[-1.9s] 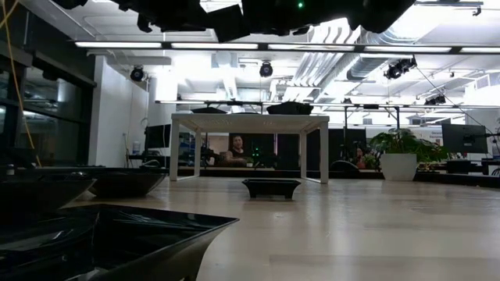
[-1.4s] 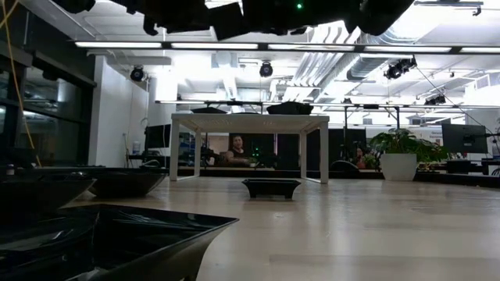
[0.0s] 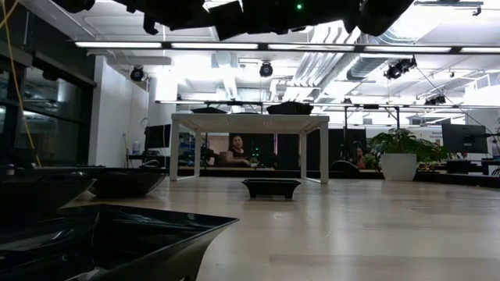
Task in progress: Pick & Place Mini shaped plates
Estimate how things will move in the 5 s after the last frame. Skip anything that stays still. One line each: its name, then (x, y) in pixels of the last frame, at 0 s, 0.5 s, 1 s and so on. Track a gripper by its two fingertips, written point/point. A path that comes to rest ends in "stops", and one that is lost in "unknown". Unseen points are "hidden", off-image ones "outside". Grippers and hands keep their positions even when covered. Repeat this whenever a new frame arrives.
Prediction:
small black square dish: (227, 20) (226, 19) (225, 18) (225, 18) (225, 20) (223, 21) (216, 35) (209, 57) (202, 76) (203, 83) (203, 89)
robot's left gripper: (213, 22)/(214, 22) (214, 22)/(214, 21) (210, 23)/(216, 20) (213, 23)/(213, 22) (213, 23)/(213, 23) (209, 25)/(209, 25) (199, 40)/(199, 40) (192, 59)/(192, 59) (192, 80)/(192, 80) (195, 81)/(195, 81) (182, 86)/(182, 86)
robot's right gripper: (241, 20)/(241, 20) (240, 19)/(241, 19) (239, 18)/(240, 18) (239, 18)/(239, 18) (237, 19)/(239, 19) (241, 23)/(250, 22) (263, 21)/(272, 21) (284, 56)/(288, 61) (305, 61)/(309, 63) (330, 92)/(335, 93) (334, 92)/(339, 94)

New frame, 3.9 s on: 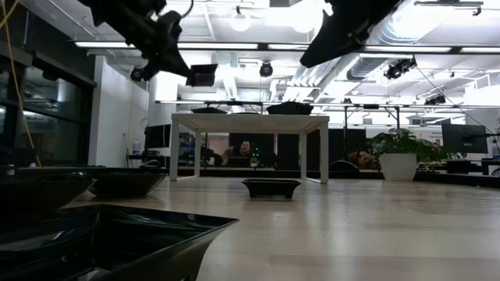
small black square dish: (202, 75) (203, 81) (203, 88) (203, 94) (207, 100) (209, 101) (208, 101) (209, 101) (209, 105) (209, 110) (209, 110)
robot's left gripper: (191, 77)/(191, 77) (194, 84)/(194, 84) (185, 81)/(185, 81) (194, 94)/(194, 94) (195, 100)/(195, 100) (201, 99)/(201, 99) (199, 100)/(199, 100) (199, 101)/(199, 101) (198, 102)/(199, 100) (198, 104)/(200, 99) (196, 73)/(196, 71)
robot's right gripper: (301, 63)/(305, 66) (326, 85)/(331, 85) (334, 92)/(339, 94) (334, 92)/(339, 94) (334, 92)/(339, 94) (334, 92)/(339, 95) (335, 93)/(339, 96) (335, 94)/(339, 97) (336, 95)/(340, 98) (337, 97)/(340, 99) (324, 69)/(324, 74)

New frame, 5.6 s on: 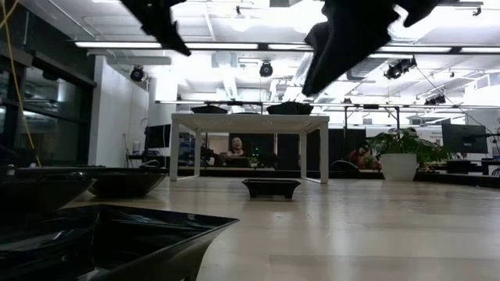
small black footed dish: (271, 188) (271, 188) (271, 188) (271, 188) (271, 188) (268, 188) (259, 160) (247, 126) (230, 95) (214, 63) (213, 78)
robot's left gripper: (189, 56)/(187, 54) (163, 48)/(160, 45) (156, 42)/(153, 39) (156, 42)/(152, 39) (156, 42)/(152, 39) (155, 43)/(152, 40) (154, 43)/(151, 39) (150, 39)/(144, 35) (148, 49)/(143, 46) (135, 42)/(131, 40) (134, 47)/(130, 46)
robot's right gripper: (311, 94)/(305, 96) (299, 166)/(289, 160) (278, 167)/(274, 161) (281, 196)/(276, 185) (277, 193)/(275, 186) (283, 192)/(283, 191) (278, 165)/(278, 165) (259, 116)/(259, 116) (232, 80)/(232, 80) (220, 60)/(220, 60) (210, 56)/(210, 56)

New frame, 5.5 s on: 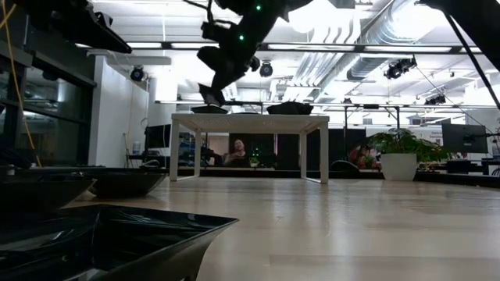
small black footed dish: (211, 94) (212, 97) (212, 99) (222, 109) (234, 116) (242, 117) (242, 117) (242, 117) (242, 117) (241, 117) (237, 116)
robot's right gripper: (213, 91)/(213, 91) (214, 95)/(214, 95) (213, 95)/(213, 95) (212, 95)/(213, 95) (227, 102)/(227, 102) (241, 111)/(237, 107) (241, 112)/(237, 107) (236, 111)/(231, 106) (234, 115)/(229, 110) (234, 118)/(229, 113) (234, 117)/(233, 116)

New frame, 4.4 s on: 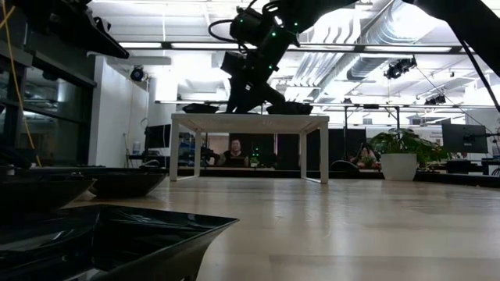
small black footed dish: (242, 117) (238, 116) (235, 116) (239, 111) (243, 107) (245, 101) (245, 92) (223, 80) (213, 70) (208, 61) (206, 52)
robot's left gripper: (129, 56)/(125, 56) (128, 58)/(124, 57) (128, 58)/(124, 57) (128, 57)/(124, 57) (128, 58)/(124, 57) (128, 58)/(124, 57) (128, 58)/(124, 56) (128, 58)/(124, 57) (130, 57)/(127, 57) (151, 62)/(146, 67) (165, 56)/(156, 61)
robot's right gripper: (234, 118)/(229, 113) (234, 118)/(232, 116) (234, 117)/(233, 117) (234, 116)/(234, 116) (244, 117)/(244, 117) (249, 100)/(249, 100) (250, 92)/(250, 92) (225, 80)/(225, 80) (212, 63)/(212, 63) (209, 62)/(209, 62) (216, 50)/(216, 50)

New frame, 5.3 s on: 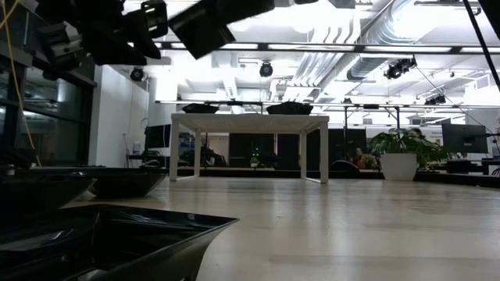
small black footed dish: (201, 30) (185, 21) (177, 12) (175, 20) (172, 29) (165, 21) (162, 20) (169, 29) (179, 38) (205, 48) (198, 60)
robot's left gripper: (157, 53)/(145, 58) (154, 31)/(141, 37) (157, 31)/(144, 37) (158, 33)/(145, 39) (152, 27)/(137, 33) (144, 20)/(129, 26) (134, 19)/(133, 19) (132, 21)/(132, 21) (160, 46)/(160, 46) (191, 49)/(191, 49) (185, 63)/(185, 63)
robot's right gripper: (214, 24)/(214, 24) (197, 11)/(197, 11) outside (194, 13)/(194, 13) (182, 19)/(182, 19) (174, 11)/(174, 11) (173, 9)/(173, 9) (173, 15)/(169, 16) (204, 18)/(196, 17) (264, 50)/(260, 51) (271, 63)/(265, 65)

